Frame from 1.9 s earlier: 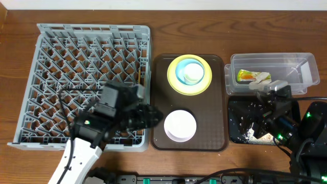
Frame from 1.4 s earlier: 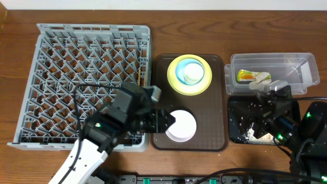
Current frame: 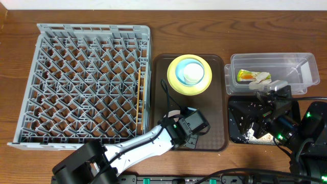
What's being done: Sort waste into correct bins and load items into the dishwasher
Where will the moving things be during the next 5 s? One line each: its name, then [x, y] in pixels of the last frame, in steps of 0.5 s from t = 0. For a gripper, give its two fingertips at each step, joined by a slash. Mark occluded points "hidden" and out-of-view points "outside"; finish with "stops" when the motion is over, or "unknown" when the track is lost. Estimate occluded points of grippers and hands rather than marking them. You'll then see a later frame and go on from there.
white bowl: [178, 125] [176, 125] [173, 125] [174, 124] [173, 114] [161, 99] [151, 103] [141, 107] [132, 110] stops
robot's left gripper: [183, 135]/[190, 137] [182, 132]/[189, 134] [181, 133]/[187, 134] [183, 130]/[184, 130] [194, 119]/[195, 120] [168, 94]/[168, 94] [150, 89]/[150, 89] [145, 100]/[145, 100] [137, 105]/[137, 105] [132, 103]/[132, 102] [131, 101]/[130, 100]

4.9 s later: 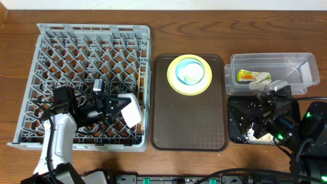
white bowl: [130, 110] [130, 107] [131, 106] [133, 105] [137, 106] [136, 107] [133, 108] [129, 111] [127, 117] [129, 124] [127, 127]
robot's left gripper: [131, 101]/[131, 101] [130, 99]/[130, 99] [130, 99]/[130, 98] [133, 98]/[133, 98] [140, 101]/[140, 101] [140, 101]/[140, 101] [140, 101]/[140, 101] [128, 99]/[128, 96] [113, 106]/[114, 100] [97, 111]/[100, 108] [115, 119]/[116, 119]

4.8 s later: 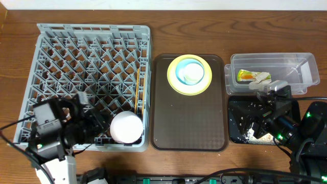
robot's left gripper: [110, 117]/[111, 116] [124, 122]/[125, 122] [125, 123]/[126, 123] [125, 125]/[126, 124] [111, 117]/[112, 117] [111, 125]/[112, 124] [118, 126]/[119, 126] [119, 129]/[120, 129] [113, 113]/[115, 113] [118, 114]/[120, 114] [127, 132]/[128, 132]

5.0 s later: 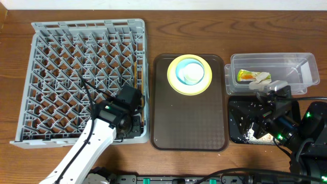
white cup: [193, 73] [193, 73] [193, 73] [193, 73] [193, 73] [193, 73] [193, 73] [193, 73] [193, 73] hidden [173, 91]
robot's left gripper: [127, 132]/[128, 132] [124, 141]/[125, 141] [124, 142]/[126, 141] [131, 92]/[145, 90] [183, 68]/[195, 69] [198, 72]/[207, 74] [198, 74]/[205, 76] [198, 76]/[204, 78] [198, 76]/[199, 76] [187, 54]/[188, 54] [143, 58]/[144, 58]

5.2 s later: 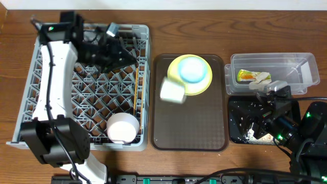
white cup: [173, 91] [169, 139] [169, 141] [169, 141] [169, 141] [173, 138] [180, 135] [183, 133] [183, 133] [186, 132] [192, 128]
light blue bowl: [193, 70] [198, 66] stops
robot's left gripper: [134, 63]/[134, 63] [127, 79]/[132, 74] [144, 107]/[156, 108] [147, 141]/[161, 144] [152, 146]/[166, 149] [160, 143]/[170, 145] [168, 141]/[176, 143] [173, 138]/[184, 141] [173, 134]/[191, 139] [177, 135]/[187, 138] [185, 138]/[187, 138]

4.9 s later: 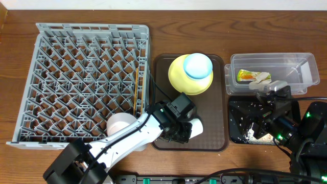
white cup: [191, 129] [195, 124] [196, 119] [194, 115] [193, 114] [193, 114] [193, 115] [191, 115] [190, 101] [168, 91] [145, 82]
robot's left gripper: [183, 138]/[186, 138] [189, 135]/[190, 135] [185, 119]/[196, 121] [182, 107]/[194, 105] [180, 117]/[190, 113] [183, 111]/[192, 107] [187, 112]/[195, 109] [191, 109]/[193, 108] [194, 100]/[194, 100] [152, 72]/[153, 72] [135, 73]/[136, 72]

